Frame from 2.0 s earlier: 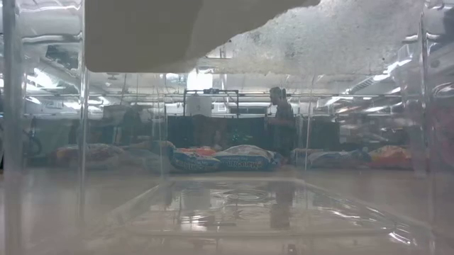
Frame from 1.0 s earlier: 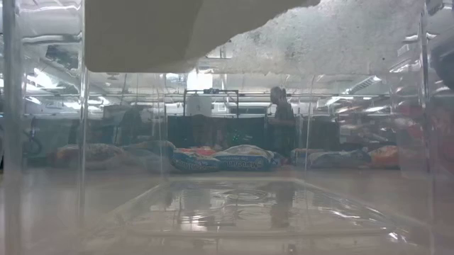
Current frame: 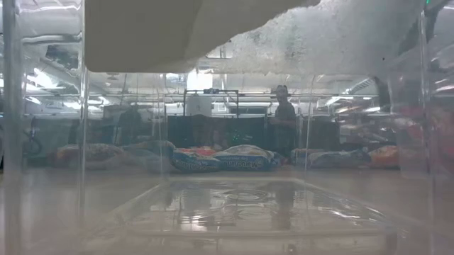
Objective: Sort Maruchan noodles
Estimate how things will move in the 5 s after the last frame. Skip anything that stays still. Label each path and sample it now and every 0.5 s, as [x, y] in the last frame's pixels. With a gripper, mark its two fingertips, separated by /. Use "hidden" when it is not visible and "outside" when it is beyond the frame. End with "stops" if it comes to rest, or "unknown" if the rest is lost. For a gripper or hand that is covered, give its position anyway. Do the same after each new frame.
orange noodle packet: [392, 157] [392, 157] [392, 157] [419, 144] hidden hidden hidden hidden hidden hidden hidden
right gripper: [404, 113]/[422, 113] [379, 130]/[404, 130] [372, 148]/[391, 147] [409, 143]/[419, 140] outside outside outside outside outside outside outside

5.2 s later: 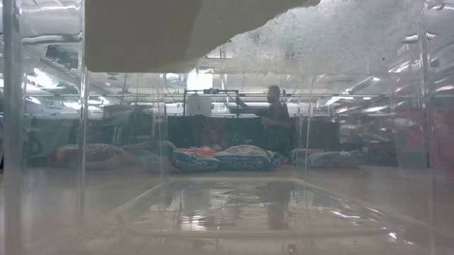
clear bin with red packets: [433, 127] [430, 127] [427, 127] [423, 127] [426, 127] [428, 127] [421, 128] [413, 129] stops

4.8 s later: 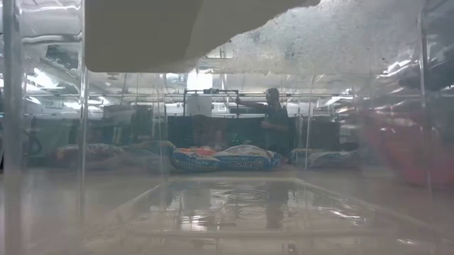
right gripper: [420, 115]/[434, 115] [420, 117]/[434, 117] [425, 117]/[439, 117] [420, 121]/[436, 121] [418, 122]/[434, 122] [410, 104]/[424, 104] outside outside outside outside outside

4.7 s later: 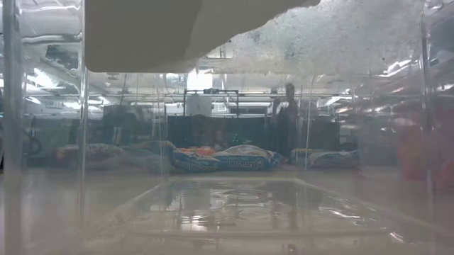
left gripper: outside outside outside outside outside outside outside outside [179, 108]/[190, 118] [183, 123]/[194, 129] [188, 142]/[198, 143]

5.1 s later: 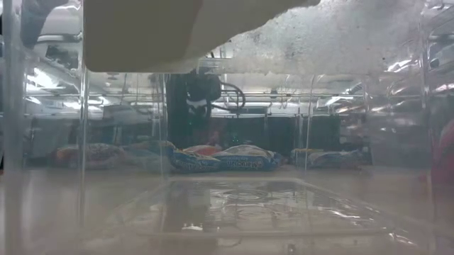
red noodle packet: [199, 152] [202, 135] [223, 101] [241, 86] [243, 82] [252, 80] [268, 63] [282, 47] hidden [416, 90] [409, 130]
left gripper: [189, 146]/[199, 146] [195, 127]/[201, 127] [216, 90]/[222, 90] [234, 70]/[239, 70] [235, 63]/[240, 63] [211, 52]/[221, 49] outside outside outside outside outside
right gripper: outside outside outside [257, 41]/[270, 44] [255, 50]/[265, 54] [260, 59]/[266, 62] [275, 45]/[281, 48] [289, 30]/[295, 33] outside [420, 55]/[429, 56] [413, 84]/[429, 84]

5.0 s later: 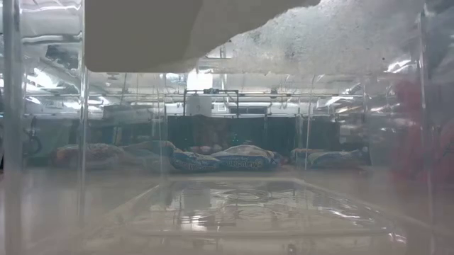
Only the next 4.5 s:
blue noodle packet: [177, 158] [177, 158] [177, 158] [177, 158] [177, 158] [175, 143] [175, 122] hidden hidden hidden
left gripper: outside outside outside [117, 113]/[145, 110] [128, 156]/[152, 145] [150, 135]/[160, 128] [162, 103]/[170, 99] outside outside outside

